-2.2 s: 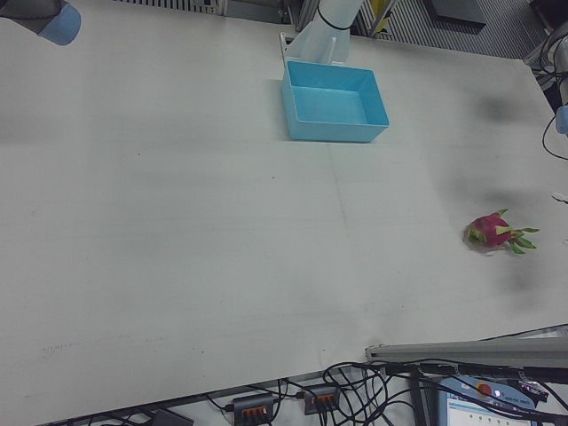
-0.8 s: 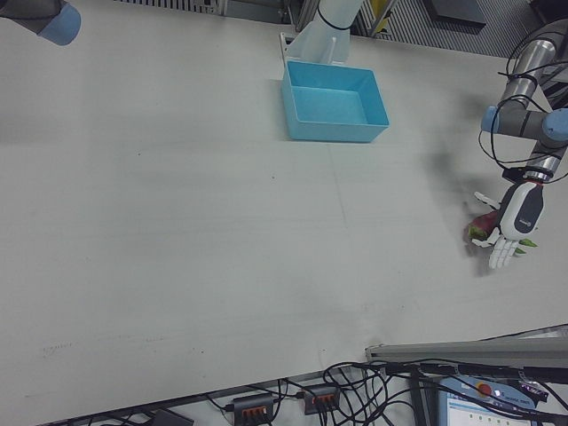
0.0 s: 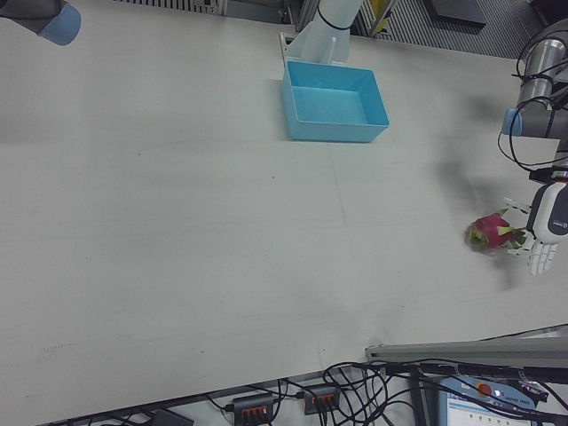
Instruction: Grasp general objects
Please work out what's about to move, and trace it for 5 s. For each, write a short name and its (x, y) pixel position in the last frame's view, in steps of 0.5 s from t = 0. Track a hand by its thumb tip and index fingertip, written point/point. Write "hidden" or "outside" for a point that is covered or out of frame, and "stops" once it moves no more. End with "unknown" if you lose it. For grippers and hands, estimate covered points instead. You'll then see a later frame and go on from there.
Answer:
pink dragon fruit: (493, 233) (492, 231) (492, 230) (491, 228) (490, 223) (490, 219) (489, 217) (488, 215) (486, 215) (483, 220) (480, 224)
white five-fingered robot hand: (504, 200)/(508, 251) (498, 200)/(501, 249) (492, 201)/(495, 248) (490, 202)/(492, 244) (494, 204)/(495, 238) (497, 204)/(497, 234) (499, 202)/(498, 232) (502, 200)/(498, 230) (501, 197)/(498, 228) (493, 192)/(495, 228) (486, 188)/(491, 230)

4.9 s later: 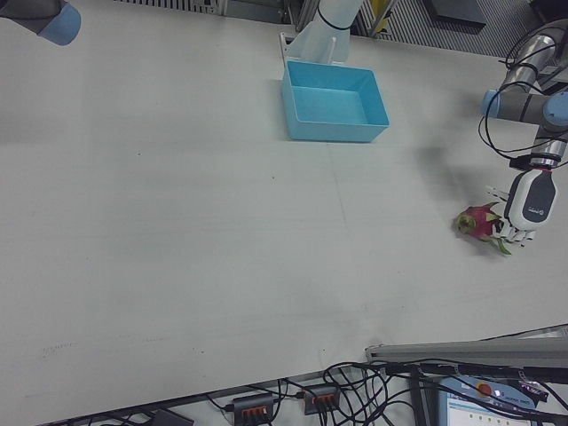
pink dragon fruit: (480, 224) (479, 224) (479, 224) (478, 223) (478, 223) (475, 218) (470, 209) (463, 199) (450, 186) (419, 135) (403, 105)
white five-fingered robot hand: (486, 188)/(493, 227) (483, 187)/(483, 243) (475, 191)/(472, 246) (469, 194)/(466, 246) (469, 195)/(468, 242) (471, 191)/(467, 232) (471, 184)/(461, 221) (470, 179)/(453, 209) (462, 177)/(440, 190) (429, 131)/(407, 135) (409, 103)/(390, 103)

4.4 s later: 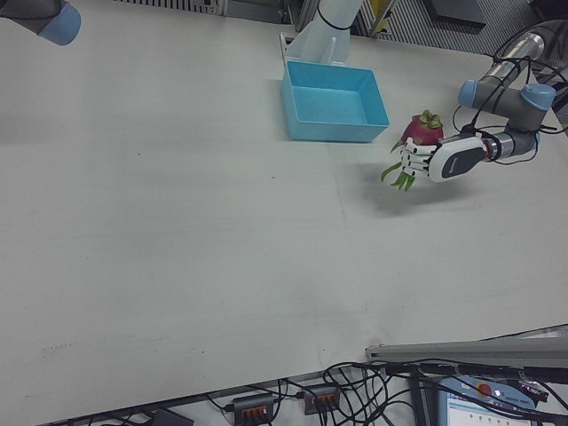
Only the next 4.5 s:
pink dragon fruit: (421, 138) (405, 109) (389, 80) (376, 55) (374, 51) (372, 48) (350, 70) (325, 97) (327, 99) (329, 100)
white five-fingered robot hand: (431, 135)/(409, 139) (412, 107)/(392, 107) (392, 79)/(374, 75) (376, 55)/(360, 49) (375, 52)/(358, 46) (374, 48)/(355, 43) (379, 63)/(362, 70) (386, 81)/(369, 101) (467, 143)/(463, 177) (549, 206)/(558, 253)

